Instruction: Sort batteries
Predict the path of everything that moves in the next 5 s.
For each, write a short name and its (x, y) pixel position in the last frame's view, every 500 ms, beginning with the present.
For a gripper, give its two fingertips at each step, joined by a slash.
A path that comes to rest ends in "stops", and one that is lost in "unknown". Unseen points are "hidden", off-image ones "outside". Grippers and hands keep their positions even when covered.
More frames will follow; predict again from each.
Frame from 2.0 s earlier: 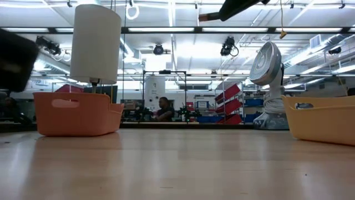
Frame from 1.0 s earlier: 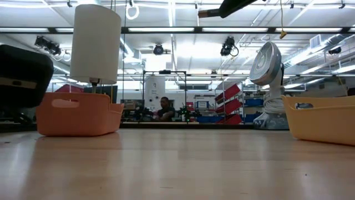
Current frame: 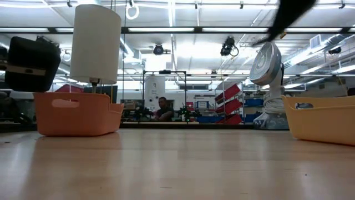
black and copper battery: (262, 42) (332, 62) (338, 103) hidden hidden hidden hidden hidden hidden hidden hidden
black and copper battery: hidden hidden hidden hidden hidden hidden hidden hidden hidden (52, 50) (105, 38)
robot's left gripper: outside outside outside outside outside outside outside outside outside (17, 91)/(13, 91) (110, 34)/(109, 34)
robot's right gripper: (269, 39)/(269, 39) (350, 53)/(351, 53) (354, 99)/outside (347, 106)/(352, 106) (334, 101)/(339, 100) (331, 99)/(336, 99) (325, 97)/(329, 97) (324, 97)/(328, 97) (319, 95)/(323, 95) (295, 69)/(298, 70) outside

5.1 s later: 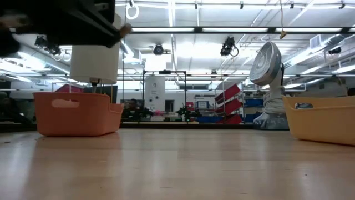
black and copper battery: (119, 36) hidden hidden hidden hidden hidden (235, 3) hidden hidden hidden hidden
robot's left gripper: (116, 37)/(114, 38) outside outside outside outside outside outside outside outside outside (122, 17)/(121, 16)
robot's right gripper: outside outside outside outside outside outside (272, 40)/(272, 41) (336, 109)/(336, 110) (305, 85)/(306, 88) outside (215, 19)/(216, 24)

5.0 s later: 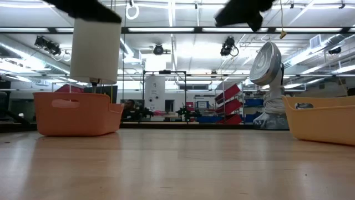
orange plastic basket: (78, 114) (78, 114) (77, 114) (71, 113) stops
yellow plastic basket: (335, 118) (335, 118) (335, 118) (335, 118) (335, 118) (335, 118) (334, 118) (326, 115) (306, 114) (265, 114) (257, 114)
robot's left gripper: (122, 17)/(121, 16) (89, 80)/(89, 80) (80, 104)/(80, 105) (76, 100)/(76, 100) (91, 82)/(91, 82) (112, 55)/(112, 55) (107, 54)/(107, 54) (106, 50)/(106, 50) (109, 47)/(109, 47) (110, 48)/(110, 48) (119, 34)/(119, 34)
robot's right gripper: (215, 19)/(216, 24) (256, 50)/(256, 50) (265, 45)/(265, 45) (266, 45)/(266, 45) (329, 71)/(329, 71) outside outside outside outside (297, 120)/(297, 120) (317, 75)/(317, 75)

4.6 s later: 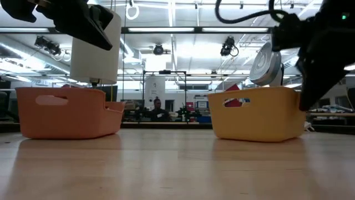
yellow plastic basket: (257, 114) (257, 114) (257, 114) (229, 114) (194, 114) (188, 114) (191, 114) (199, 114) (207, 113) (207, 113) (192, 113)
robot's left gripper: (110, 48)/(110, 48) (122, 30)/(122, 30) (126, 26)/(126, 26) (126, 27)/(126, 27) (122, 27)/(122, 27) (94, 44)/(94, 44) (124, 82)/(124, 82) (141, 95)/(141, 95) (134, 89)/(134, 89) (122, 25)/(122, 25) (114, 7)/(114, 7)
robot's right gripper: (303, 111)/(303, 111) (306, 72)/(306, 72) (296, 96)/(296, 96) (291, 104)/(291, 104) (257, 107)/(257, 107) (275, 114)/(275, 114) (237, 99)/(237, 99) (236, 107)/(236, 107) (252, 104)/(252, 104) (243, 116)/(243, 116) (210, 123)/(210, 123)

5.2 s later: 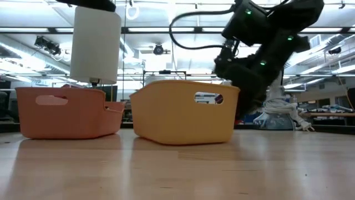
yellow plastic basket: (185, 113) (176, 112) (172, 112) (172, 112) (170, 112) (166, 113) (162, 113) (151, 113) (145, 113) stops
robot's right gripper: (221, 127)/(221, 127) (215, 115)/(215, 115) (218, 112)/(218, 112) (241, 78)/(241, 78) (204, 100)/(204, 100) (195, 102)/(195, 102) (218, 124)/(218, 124) (198, 110)/(198, 110) (196, 103)/(196, 103) (187, 67)/(187, 67) (151, 66)/(151, 66)

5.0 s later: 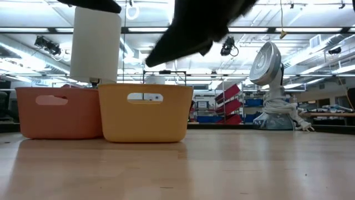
robot's left gripper: (119, 10)/(119, 10) (119, 6)/(119, 6) (118, 7)/(118, 7) (118, 7)/(118, 7) outside (66, 55)/(66, 55) (33, 76)/(33, 76) (41, 73)/(41, 73) (36, 93)/(36, 93) (45, 88)/(45, 88) (49, 85)/(49, 85)
robot's right gripper: (151, 66)/(151, 66) (135, 87)/(135, 87) (132, 88)/(132, 88) (131, 81)/(131, 81) (146, 3)/(146, 3) (209, 77)/(209, 77) (193, 114)/(193, 114) (193, 114)/(193, 114) (192, 114)/(192, 114) (189, 108)/(189, 108) (186, 103)/(186, 103)

